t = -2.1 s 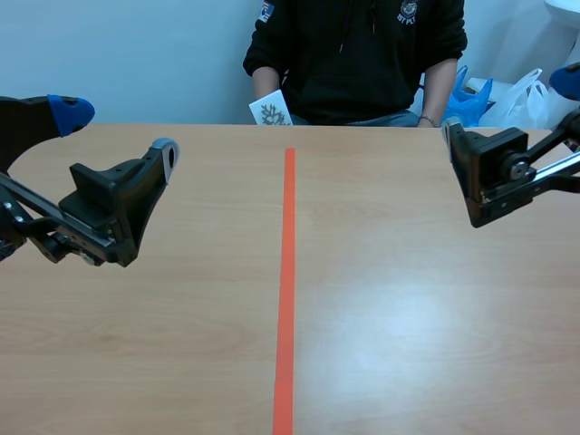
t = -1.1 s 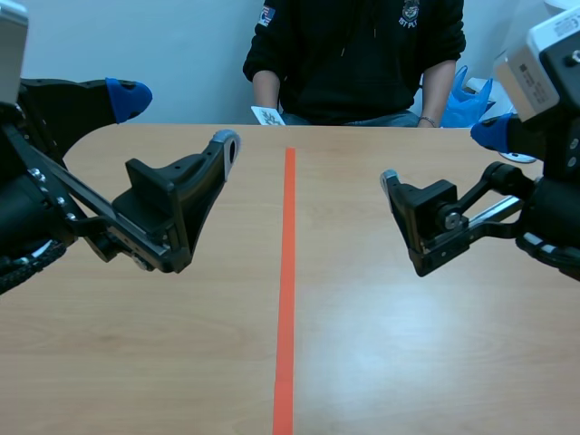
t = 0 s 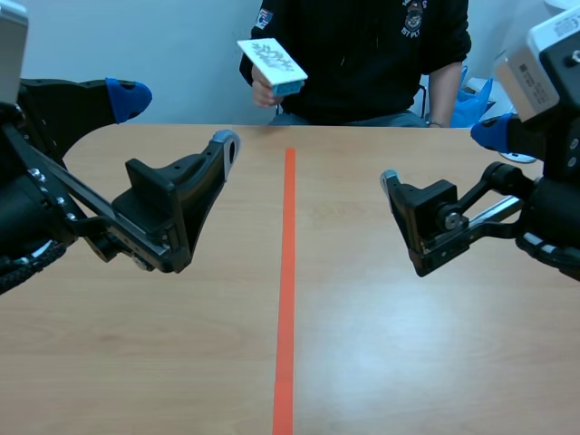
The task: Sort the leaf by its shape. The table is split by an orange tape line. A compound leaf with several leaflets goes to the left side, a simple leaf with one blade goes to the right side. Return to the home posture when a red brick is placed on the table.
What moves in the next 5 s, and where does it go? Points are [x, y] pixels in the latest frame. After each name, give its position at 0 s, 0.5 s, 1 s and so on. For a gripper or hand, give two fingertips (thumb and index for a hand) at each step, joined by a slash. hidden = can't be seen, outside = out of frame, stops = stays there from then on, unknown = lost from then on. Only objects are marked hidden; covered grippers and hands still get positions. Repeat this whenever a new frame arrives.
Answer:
white card with branched fern-like leaf: [273, 64] [281, 205] [290, 253] [290, 253] [290, 253] [290, 253] [290, 253] [290, 253] [288, 253] [282, 254] [320, 235]
hand on the left: [285, 80]/[272, 85] [303, 235]/[258, 241] [326, 231]/[267, 239] [322, 150]/[295, 163] [313, 132]/[301, 141] stops
robot's right gripper: [390, 176]/[475, 134] [390, 176]/[475, 134] [391, 175]/[477, 133] [398, 199]/[481, 153] [431, 265]/[483, 220] [367, 237]/[412, 188] [313, 259]/[357, 215] [266, 285]/[311, 236] [269, 277]/[299, 240] [282, 257]/[286, 253] [296, 243]/[298, 241]

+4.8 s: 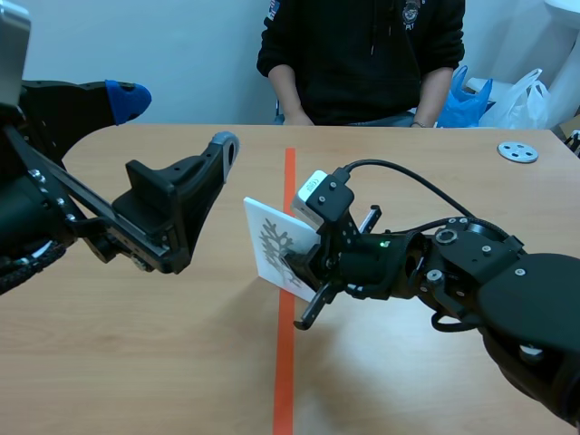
white card with branched fern-like leaf: [283, 251] [377, 212] [565, 237] hidden hidden hidden hidden hidden hidden hidden hidden
white card with ginkgo leaf: hidden hidden hidden hidden hidden hidden hidden hidden hidden [316, 157] [287, 263]
hand on the left: [316, 130]/[304, 140] [316, 130]/[304, 140] [316, 130]/[304, 140] [316, 130]/[304, 140] [316, 130]/[304, 140] [316, 130]/[304, 140] [316, 130]/[304, 140] outside outside [319, 167]/[300, 178] [302, 237]/[265, 243]
robot's left gripper: [150, 103]/[224, 137] [149, 104]/[223, 140] [149, 104]/[223, 140] [149, 104]/[223, 140] [149, 104]/[223, 140] [149, 104]/[222, 140] [118, 102]/[192, 137] stops
robot's right gripper: [284, 255]/[287, 252] [371, 216]/[375, 214] [566, 241]/[571, 241] outside outside outside [519, 142]/outside [368, 184]/[459, 137] [372, 152]/[467, 103] stops

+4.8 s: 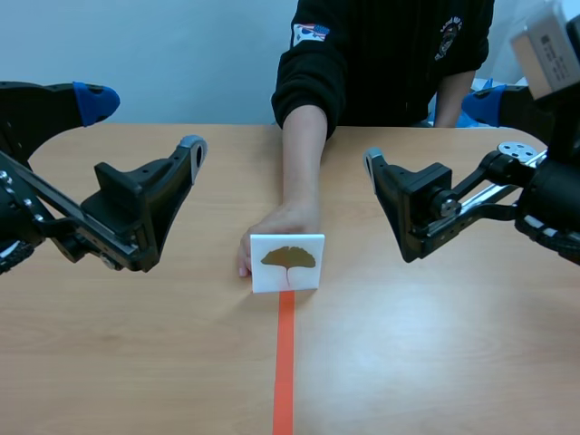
white card with ginkgo leaf: [287, 263] [287, 263] [287, 263] [287, 263] [287, 263] [286, 261] [284, 258] [283, 259] [283, 259] [260, 251] [135, 214]
hand on the left: [301, 265]/[257, 271] [303, 194]/[276, 202] [304, 124]/[295, 133] [318, 124]/[310, 133] [320, 119]/[314, 127] stops
hand on the right: outside outside [426, 128]/[435, 137] [437, 113]/[448, 118] outside outside outside outside outside outside outside
robot's left gripper: [118, 106]/[192, 140] [115, 153]/[181, 185] [143, 221]/[186, 251] [194, 245]/[234, 280] [253, 249]/[293, 284] [283, 236]/[322, 267] [286, 241]/[298, 249] [291, 242]/[294, 245] [291, 240]/[295, 243] [289, 243]/[290, 243] [133, 190]/[134, 190]

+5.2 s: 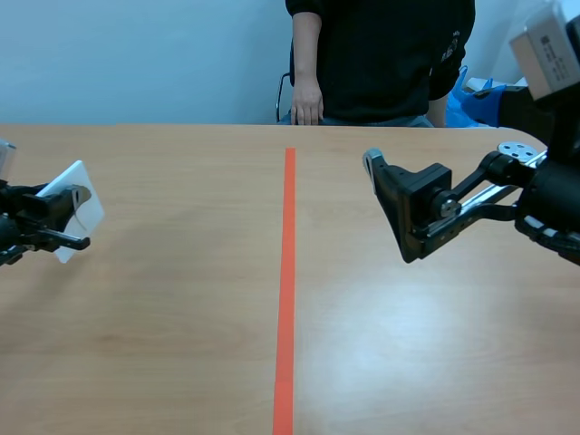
white card with ginkgo leaf: [70, 211] [0, 236] hidden hidden [0, 268] [0, 268] [0, 268] [0, 268] [0, 268] [0, 268] hidden
narrow white card with slender leaf: hidden hidden hidden hidden hidden [423, 88] [371, 87] [298, 186] [276, 241] [284, 252] [286, 253]
hand on the left: [323, 118]/[317, 126] [324, 121]/[318, 128] [325, 121]/[320, 129] [325, 124]/[317, 132] [336, 121]/[329, 127] [393, 93]/[399, 84] [365, 117]/[365, 110] [307, 202]/[285, 203] [298, 261]/[264, 254] [311, 259]/[257, 264] [331, 109]/[343, 106]
hand on the right: outside outside outside outside outside [401, 89]/[396, 107] [380, 86]/[372, 109] outside outside outside outside
robot's left gripper: [75, 191]/[75, 192] outside outside outside outside/[38, 167] [54, 111]/[127, 151] [73, 95]/[148, 139] [73, 95]/[148, 140] [73, 95]/[148, 140] [73, 96]/[148, 140] [68, 144]/[136, 183]
robot's right gripper: [373, 154]/[467, 105] [373, 154]/[467, 105] [373, 154]/[467, 105] [373, 154]/[467, 105] [373, 154]/[467, 105] [387, 147]/[483, 98] stops

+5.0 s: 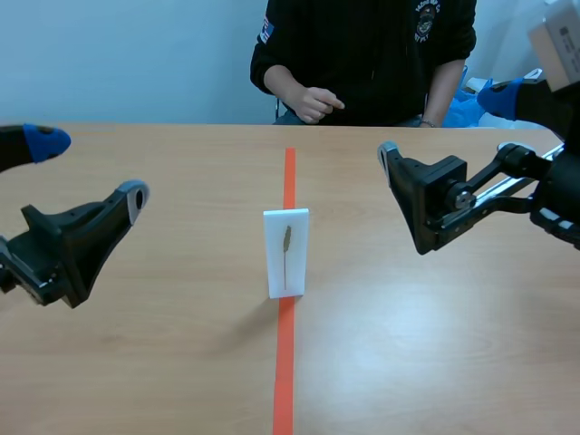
narrow white card with slender leaf: [286, 253] [286, 253] [286, 253] [286, 253] [286, 253] [288, 253] [287, 249] [267, 231] [247, 213] [133, 218] [19, 223]
hand on the left: [331, 109]/[343, 106] [298, 123]/[288, 128] stops
hand on the right: outside [404, 130]/[410, 139] outside outside outside outside outside outside outside outside [462, 128]/[475, 133]
robot's left gripper: [68, 144]/[136, 183] [105, 226]/[157, 255] [164, 259]/[207, 291] [234, 261]/[278, 288] [259, 257]/[305, 283] [287, 259]/[320, 277] [300, 262]/[307, 266] [303, 262]/[305, 263] [256, 217]/[257, 218] [98, 214]/[99, 214] [30, 224]/[32, 224]

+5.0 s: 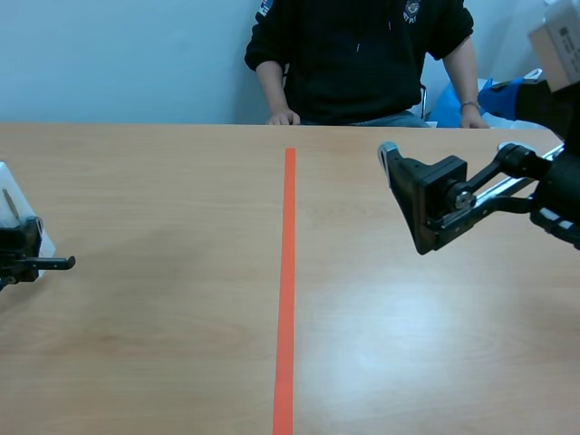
narrow white card with slender leaf: [19, 223] [17, 229] [19, 233] [25, 237] [32, 240] stops
small white card with three-lobed leaf: hidden hidden hidden hidden hidden [431, 121] [384, 117] [340, 149] [285, 232] [285, 263] [285, 263]
hand on the left: [298, 123]/[289, 128] [308, 125]/[298, 132] [319, 126]/[309, 135] [331, 126]/[322, 133] [343, 125]/[335, 132] [360, 125]/[352, 131] [373, 121]/[367, 129] [341, 158]/[329, 167] [296, 238]/[267, 244] [302, 236]/[265, 240] [319, 130]/[297, 143]
hand on the right: [462, 128]/[475, 133] [455, 128]/[474, 130] [452, 126]/[473, 126] [455, 120]/[471, 122] [458, 113]/[470, 118] [435, 111]/[441, 117] [406, 118]/[412, 125] [421, 126]/[432, 133] outside outside outside
robot's left gripper: [30, 224]/[32, 224] [28, 237]/[30, 237] [14, 238]/[48, 239] outside/[67, 230] outside/[71, 150] [54, 115]/[134, 146] [66, 117]/[144, 152] [66, 117]/[144, 152] [66, 117]/[144, 152] [66, 117]/[144, 152] [63, 131]/[139, 164]

